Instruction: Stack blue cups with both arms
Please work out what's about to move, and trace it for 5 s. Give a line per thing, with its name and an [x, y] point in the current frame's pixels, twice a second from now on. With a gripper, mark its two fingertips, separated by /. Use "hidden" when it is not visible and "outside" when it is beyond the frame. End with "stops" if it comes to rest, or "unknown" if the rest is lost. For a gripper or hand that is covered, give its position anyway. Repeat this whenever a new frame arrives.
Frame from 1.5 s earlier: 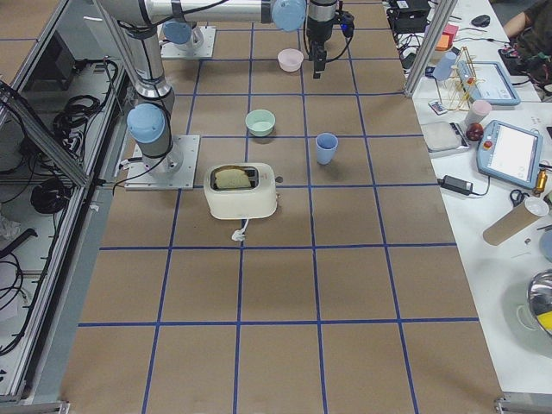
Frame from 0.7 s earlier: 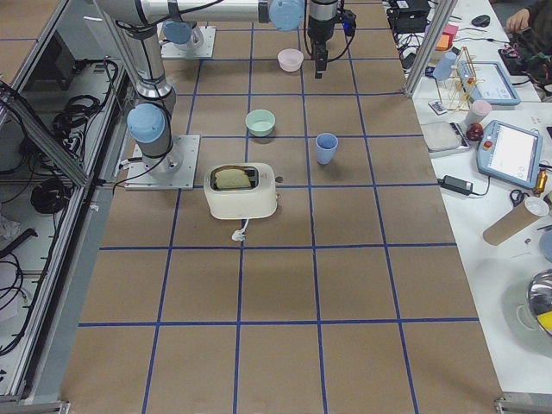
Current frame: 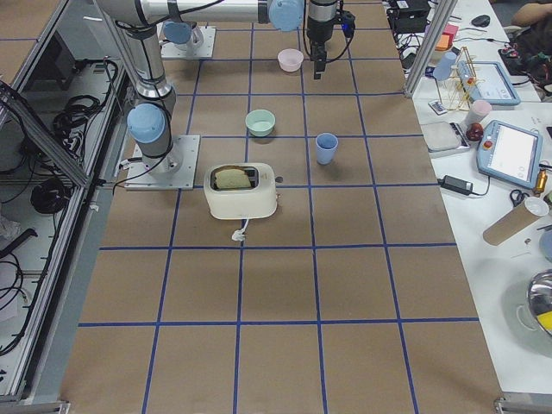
left gripper: [317, 79]/[317, 73] [317, 79]/[317, 73] [317, 79]/[317, 73] [317, 79]/[317, 73] [317, 80]/[317, 74] [316, 81]/[316, 75] [315, 83]/[315, 77] [316, 94]/[317, 88] [321, 116]/[322, 110] [322, 133]/[324, 127] [323, 150]/[324, 143]

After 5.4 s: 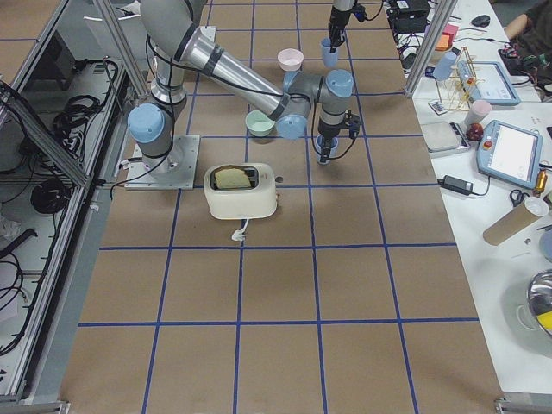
blue cup: [326, 148] [326, 143] [325, 138] [325, 121] [325, 99] [324, 82] [322, 75] [320, 69] [318, 67] [316, 71] [314, 74]
blue cup: [329, 53] hidden hidden hidden hidden [312, 85] stops
left gripper: [323, 163]/[324, 155] [325, 155]/[325, 148] [326, 146]/[327, 140] [326, 128]/[326, 123] [325, 105]/[325, 99] [323, 87]/[323, 82] [321, 80]/[321, 75] [318, 74]/[318, 69] [318, 71]/[318, 67] [320, 75]/[320, 70] [323, 79]/[323, 73]
right gripper: [333, 53]/[333, 48] [325, 66]/[325, 61] [317, 78]/[317, 74] outside outside outside outside outside outside outside outside

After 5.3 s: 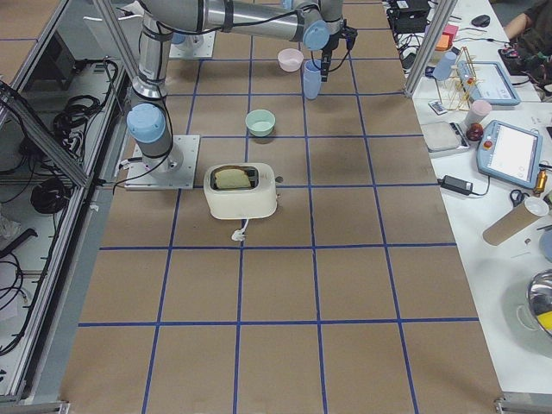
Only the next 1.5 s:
left gripper: [324, 81]/[324, 75] [314, 83]/[314, 77] [308, 83]/[308, 77] [305, 79]/[306, 73]

